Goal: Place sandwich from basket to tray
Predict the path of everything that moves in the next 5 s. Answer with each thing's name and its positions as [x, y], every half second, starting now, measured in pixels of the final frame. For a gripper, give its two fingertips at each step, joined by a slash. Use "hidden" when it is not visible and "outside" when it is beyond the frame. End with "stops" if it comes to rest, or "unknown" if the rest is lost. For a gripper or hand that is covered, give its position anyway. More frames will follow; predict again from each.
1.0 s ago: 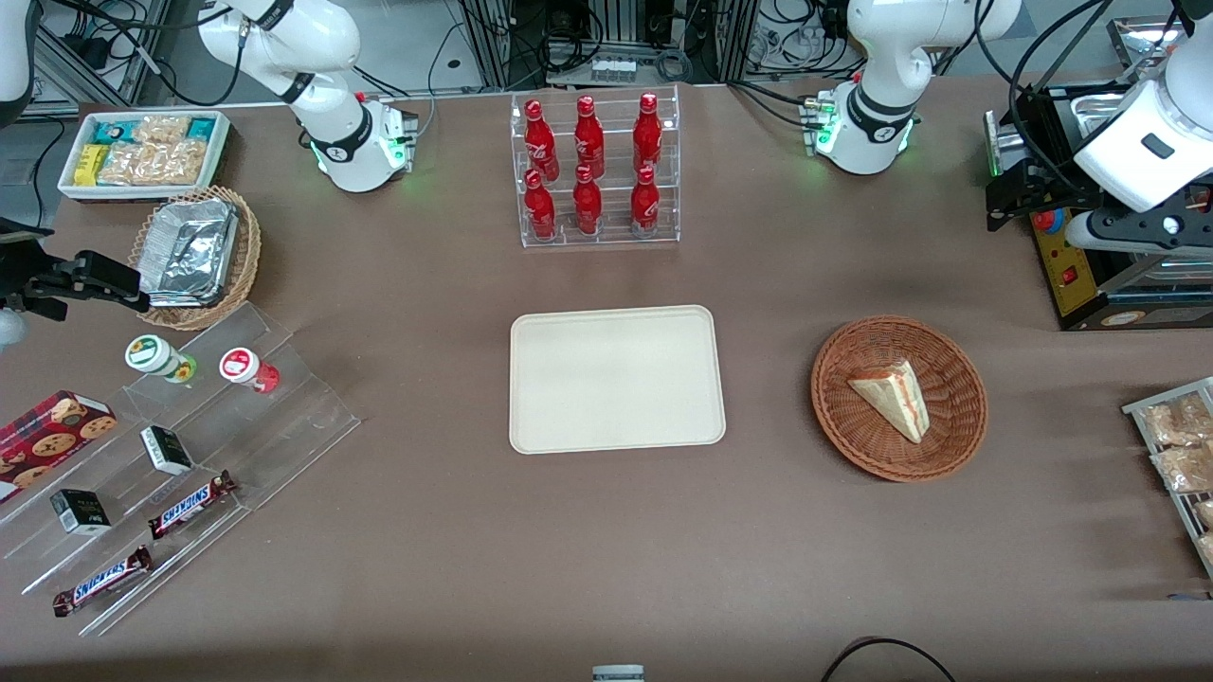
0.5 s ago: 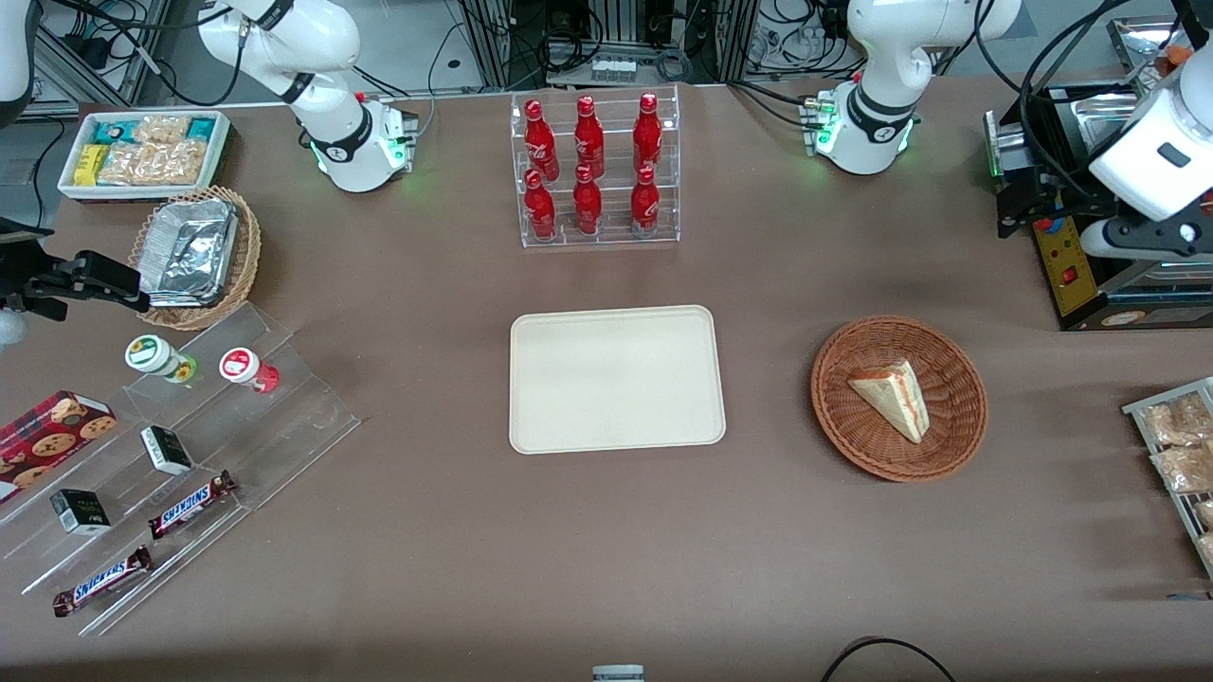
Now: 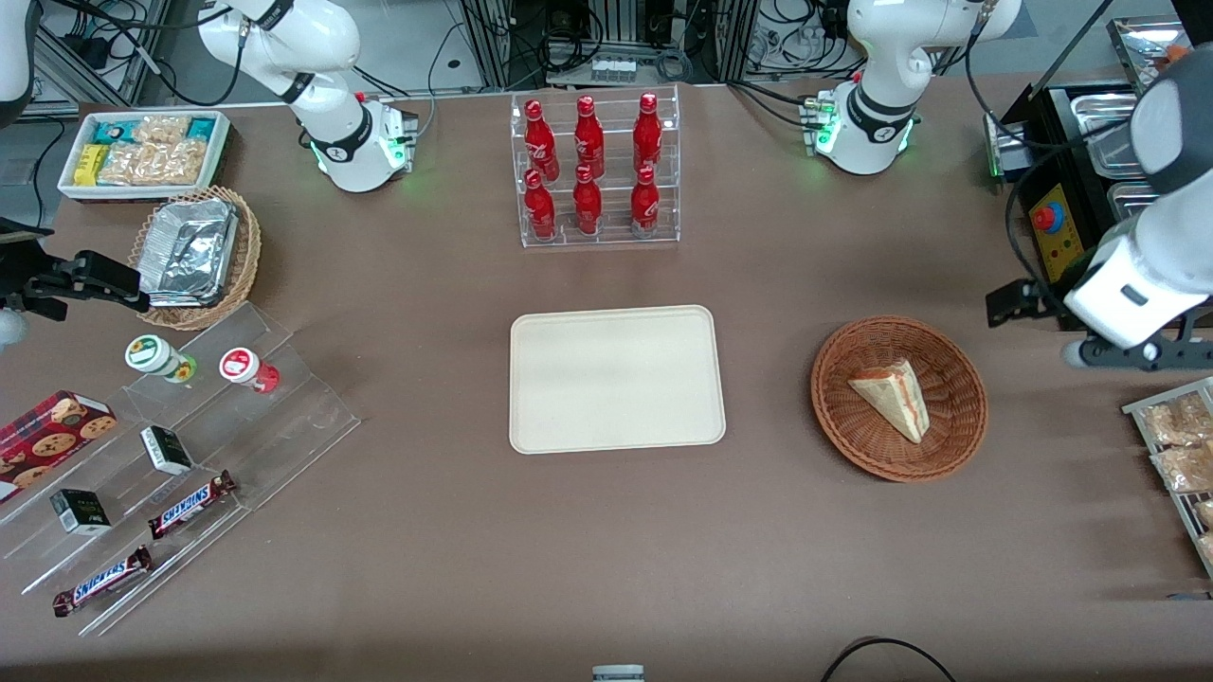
triangular sandwich: [895, 398] [895, 398] [895, 398] [895, 398] [895, 398] [895, 398] [895, 398] [900, 398] [891, 387] [785, 372] [671, 368]
gripper: [994, 321]/[1069, 322] [968, 358]/[1033, 348] [936, 387]/[989, 365] [899, 391]/[945, 366] [893, 385]/[938, 361] [882, 390]/[927, 366] [880, 390]/[918, 369] [892, 385]/[906, 378] [900, 364]/[909, 361] [777, 338]/[787, 337] [655, 341]/[663, 340]

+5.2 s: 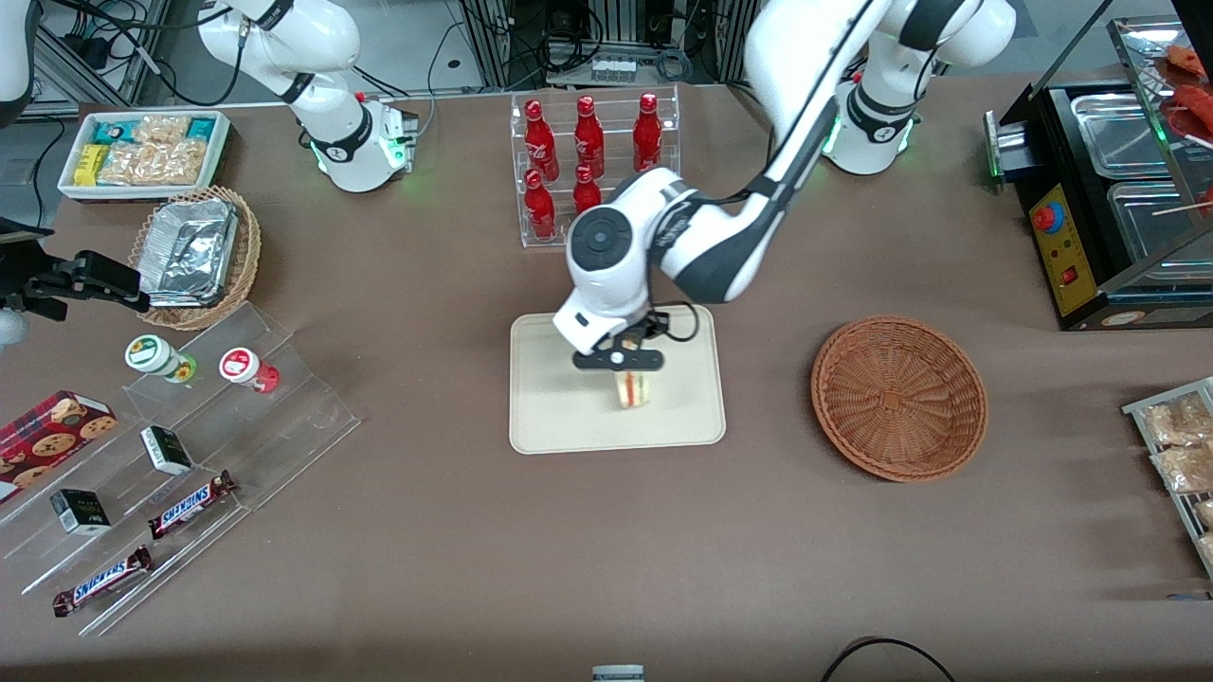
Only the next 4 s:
gripper: [626, 341]/[634, 341] [602, 340]/[610, 341] [605, 343]/[613, 344] [603, 343]/[621, 344] [607, 337]/[660, 336] [733, 304]/[802, 298] [882, 246]/[961, 245] [986, 215]/[1067, 218] [1022, 216]/[1104, 220]

